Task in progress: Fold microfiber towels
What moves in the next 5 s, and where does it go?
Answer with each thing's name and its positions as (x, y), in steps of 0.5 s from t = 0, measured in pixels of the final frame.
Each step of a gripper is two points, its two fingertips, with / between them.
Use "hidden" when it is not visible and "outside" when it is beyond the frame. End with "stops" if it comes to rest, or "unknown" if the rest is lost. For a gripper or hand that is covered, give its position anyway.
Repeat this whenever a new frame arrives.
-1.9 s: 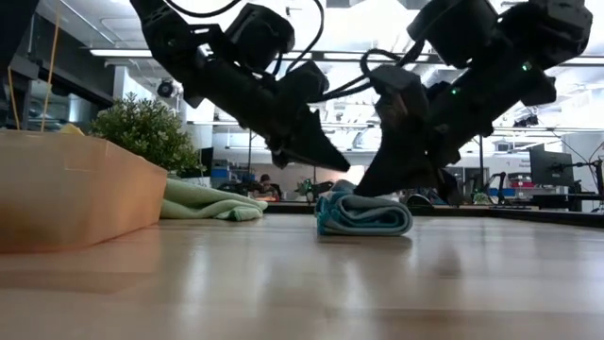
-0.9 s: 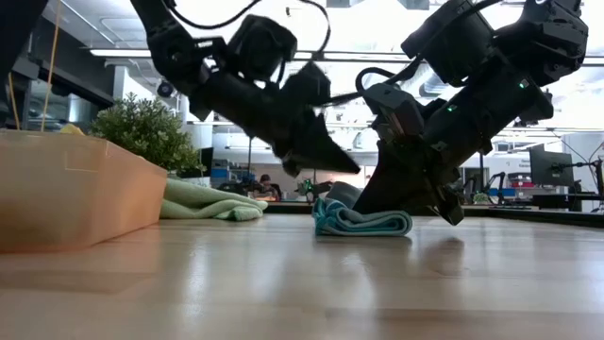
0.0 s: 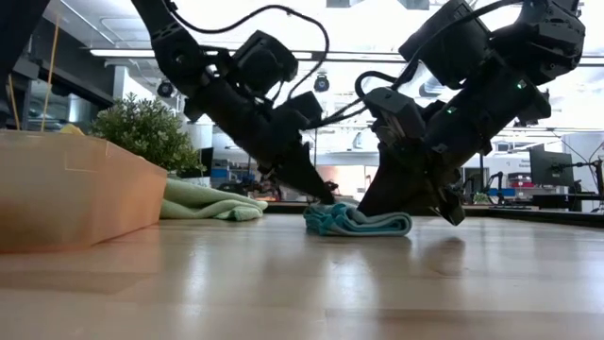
blue microfiber towel: (357, 221) (361, 218) (361, 218) (361, 218) (361, 218) (361, 218) (363, 218) (365, 216) (309, 140) (115, 59) hidden
robot's left gripper: (332, 199)/(332, 199) (281, 159)/(281, 159) (276, 57)/(276, 57) (324, 103)/(324, 103) (325, 170)/(315, 176) (336, 192)/(301, 211) (348, 217)/(316, 237) (343, 229)/(340, 231) (304, 127)/(303, 127) (126, 45)/(125, 44) (62, 119)/(62, 119)
robot's right gripper: (364, 225)/(364, 225) (353, 179)/(353, 179) (389, 161)/(396, 171) (402, 153)/(417, 169) (420, 117)/(434, 134) (428, 99)/(442, 116) stops

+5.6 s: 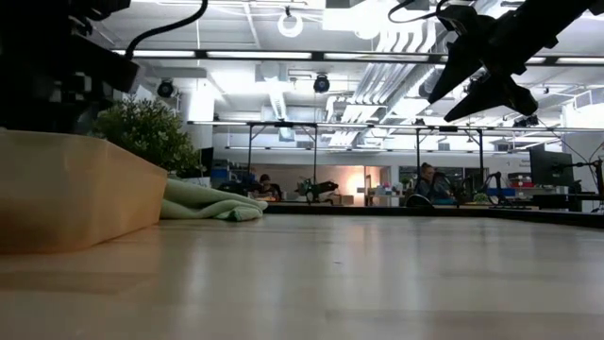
blue microfiber towel: hidden hidden (90, 151) (90, 151) hidden (113, 153) (113, 153) (113, 153) (104, 153) (81, 151) (74, 151)
orange plastic bin: (74, 191) (74, 191) (74, 191) (79, 185) (101, 168) (107, 192) (107, 192) (107, 192) (98, 192) (76, 191) (69, 191)
robot's left gripper: (59, 167)/(49, 172) (104, 88)/(81, 74) (241, 113)/(237, 110) (243, 203)/(221, 213) (254, 198)/(240, 207) (273, 172)/(264, 180) (313, 152)/(324, 154) (297, 159)/(308, 174) (288, 182)/(288, 202) (185, 202)/(166, 223) (254, 156)/(246, 159)

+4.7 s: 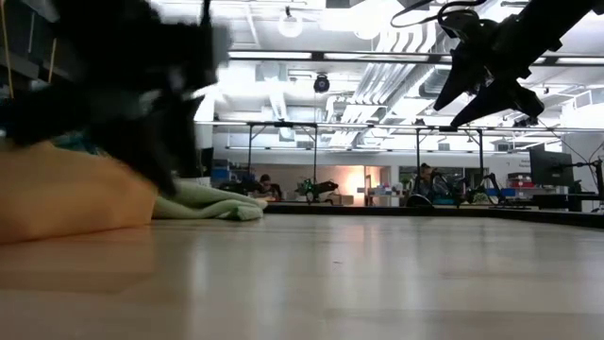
green microfiber towel: (198, 201) (198, 201) (198, 201) (217, 198) (301, 183) (428, 171) (426, 200) (425, 205) stops
robot's left gripper: (202, 180)/(185, 198) (253, 168)/(243, 173) (248, 200)/(231, 207) (259, 202)/(245, 210) (340, 108)/(340, 108) (341, 25)/(341, 25) (343, 107)/(343, 107) (326, 144)/(326, 144) (284, 138)/(284, 138) (302, 142)/(302, 142) (305, 140)/(305, 140)
robot's right gripper: (435, 111)/(451, 126) (435, 113)/(451, 127) (439, 116)/(454, 130) (441, 118)/(457, 132) (441, 116)/(457, 130) (440, 63)/(450, 82) (444, 80)/(452, 98) (474, 137)/(480, 145) (463, 170)/(466, 173) (440, 195)/(446, 198) (436, 211)/(441, 213)

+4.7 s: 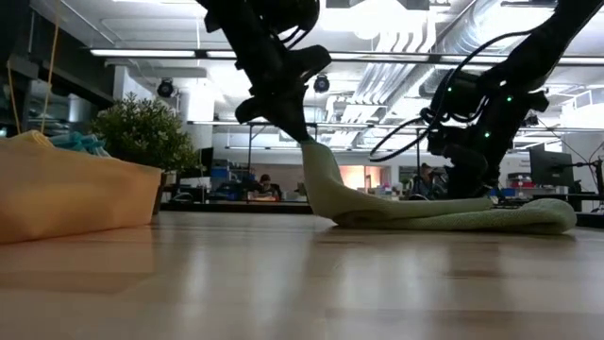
robot's right gripper: (446, 215)/(452, 217) (437, 211)/(440, 212) (435, 201)/(436, 202) (443, 199)/(449, 204) (432, 213)/(441, 221) (435, 203)/(437, 205) (434, 196)/(441, 205) (446, 195)/(455, 207) (439, 183)/(449, 198) (415, 159)/(422, 173) (442, 196)/(448, 205)

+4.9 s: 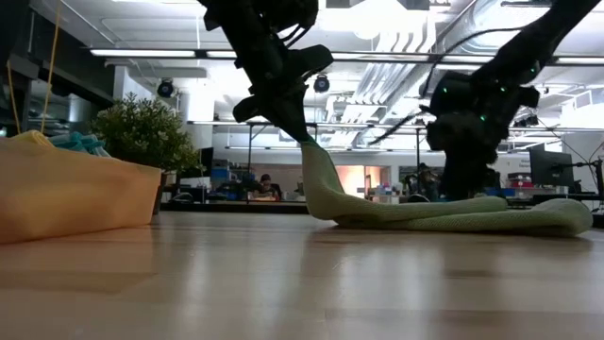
green microfiber towel: (428, 208) (428, 208) (428, 208) (428, 208) (428, 208) (428, 208) (428, 207) (426, 195) (390, 163) (329, 128) (247, 164)
robot's left gripper: (304, 140)/(304, 140) (305, 140)/(305, 140) (305, 140)/(305, 140) (305, 140)/(305, 140) (305, 140)/(305, 140) (305, 140)/(305, 140) (305, 140)/(305, 140) (295, 120)/(295, 120) (287, 77)/(287, 77) (263, 30)/(263, 30) (260, 52)/(260, 52)
robot's right gripper: (439, 190)/(445, 200) (445, 202)/(452, 211) (450, 204)/(457, 214) (452, 206)/(458, 214) (454, 208)/(459, 214) (453, 210)/(457, 215) (456, 215)/(458, 217) (430, 163)/(430, 163) (418, 74)/(418, 74) (417, 39)/(417, 39) (426, 34)/(426, 34)

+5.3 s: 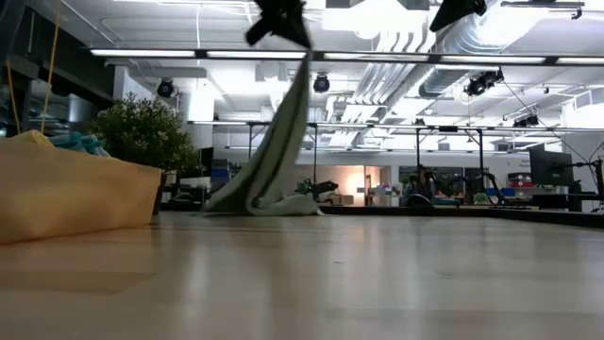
green microfiber towel: (270, 170) (326, 175) (309, 194) (304, 200) (306, 200) (313, 197) (322, 194) (319, 200) (319, 200) (319, 200) (328, 169)
robot's left gripper: (307, 48)/(307, 48) (328, 50)/(328, 50) (270, 115)/(270, 115) (263, 137)/(263, 137) (268, 136)/(268, 136) (265, 135)/(265, 135) (267, 133)/(267, 133) (269, 132)/(269, 132) (269, 133)/(269, 133) (269, 133)/(269, 133) (274, 86)/(274, 86)
robot's right gripper: (431, 32)/(431, 32) (435, 33)/(435, 33) (423, 105)/(423, 105) (382, 153)/(386, 163) (344, 196)/(357, 198) (367, 210)/(381, 204) (430, 194)/(429, 187) (413, 191)/(423, 199) (398, 217)/(412, 223) (404, 224)/(406, 225) (414, 147)/(414, 147)

